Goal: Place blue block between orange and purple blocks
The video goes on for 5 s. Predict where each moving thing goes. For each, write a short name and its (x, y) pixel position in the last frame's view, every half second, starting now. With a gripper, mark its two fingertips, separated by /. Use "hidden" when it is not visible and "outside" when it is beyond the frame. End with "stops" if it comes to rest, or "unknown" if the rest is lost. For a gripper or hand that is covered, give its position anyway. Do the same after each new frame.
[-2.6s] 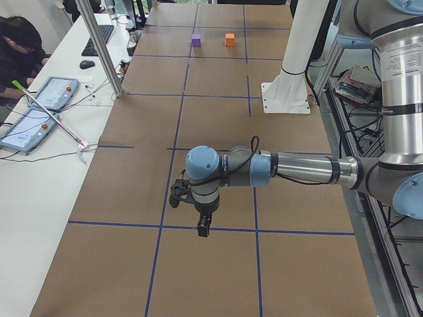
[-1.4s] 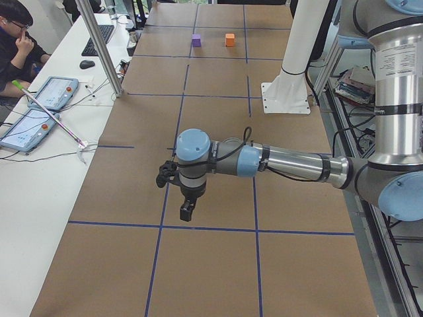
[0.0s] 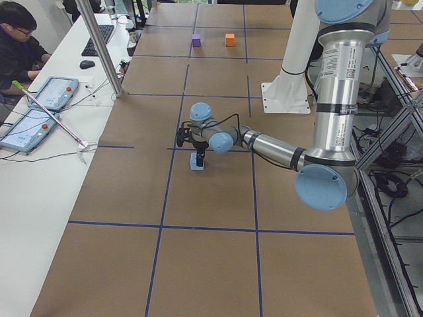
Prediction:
light blue block: (197, 161) (197, 161) (197, 148) (197, 126) (198, 107) (206, 97) (209, 94) stops
robot's left gripper: (200, 166)/(202, 151) (200, 169)/(201, 155) (199, 169)/(201, 156) (192, 144)/(193, 135) (201, 113)/(202, 106) (208, 98)/(208, 92) (211, 100)/(211, 92) (203, 98)/(204, 88) (188, 113)/(192, 103) (170, 156)/(179, 142) (176, 213)/(184, 193)
robot's right gripper: (221, 1)/outside (222, 1)/outside (222, 1)/outside (222, 1)/outside (222, 1)/outside (222, 1)/outside (222, 1)/outside (221, 1)/outside (214, 3)/outside (207, 18)/(205, 13) (207, 44)/(206, 37)

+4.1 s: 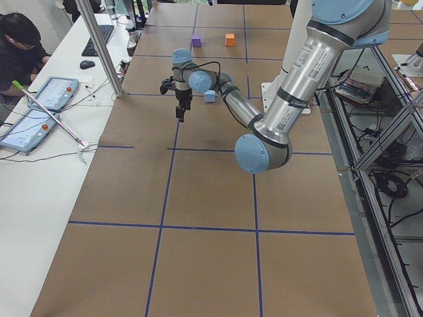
light blue block: (210, 94) (210, 94) (210, 94) (210, 94) (210, 94) (207, 89) (204, 82) (202, 73) (206, 54) (210, 39) (213, 42)
robot's left gripper: (182, 122)/(188, 111) (168, 172)/(177, 157) (185, 226)/(192, 204) (200, 232)/(204, 208) (199, 229)/(203, 205) stops
robot's right gripper: (212, 6)/(210, 2) (206, 25)/(204, 20) (208, 51)/(208, 44) (208, 76)/(209, 67) (205, 94)/(207, 84) (209, 99)/(210, 89) (209, 99)/(209, 92) (203, 81)/(203, 76) (204, 55)/(204, 50) (211, 43)/(210, 39) (212, 42)/(212, 37)

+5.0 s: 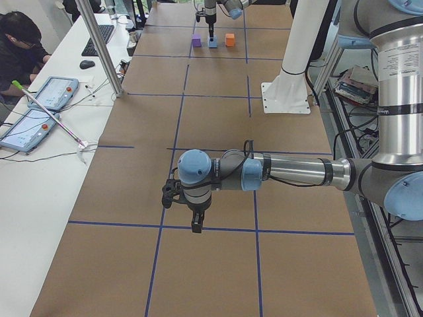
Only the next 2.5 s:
robot's right gripper: (212, 42)/(212, 37) (211, 39)/(211, 32) (209, 19)/(208, 13) (218, 1)/outside (222, 1)/outside (222, 1)/outside

